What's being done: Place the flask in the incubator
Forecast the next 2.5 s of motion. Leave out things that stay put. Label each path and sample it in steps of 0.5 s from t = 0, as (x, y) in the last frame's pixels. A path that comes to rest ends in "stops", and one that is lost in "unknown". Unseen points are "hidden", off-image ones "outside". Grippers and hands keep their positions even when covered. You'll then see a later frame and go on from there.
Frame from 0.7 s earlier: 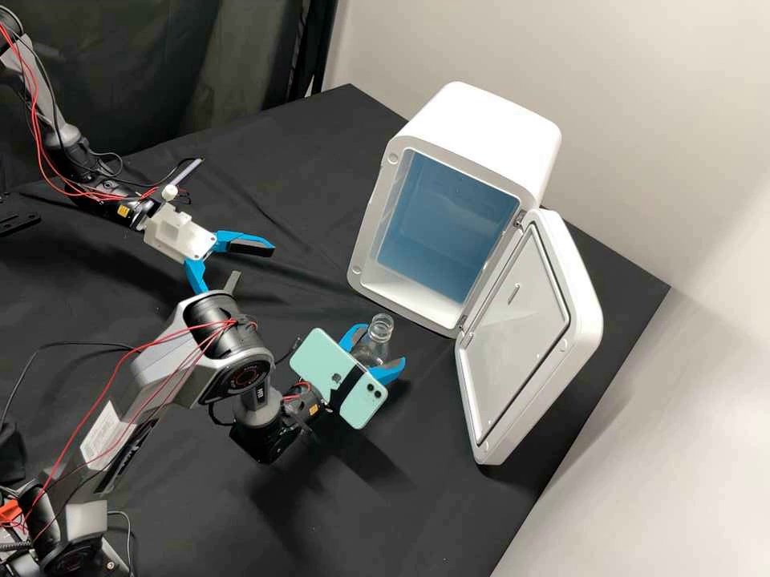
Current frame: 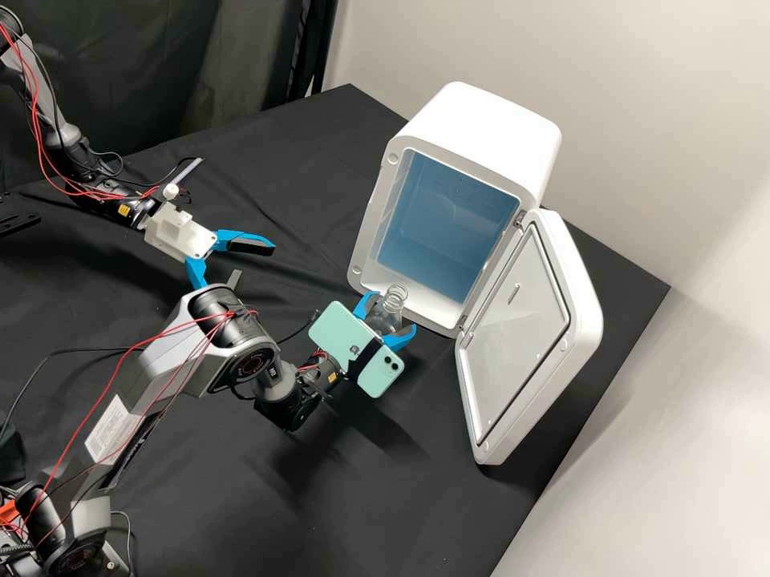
clear glass flask: (386, 315) (404, 318) (419, 320) (426, 311) (429, 293) (421, 280)
robot's right gripper: (388, 321) (404, 330) (420, 325) (428, 319) (431, 296) (420, 289)

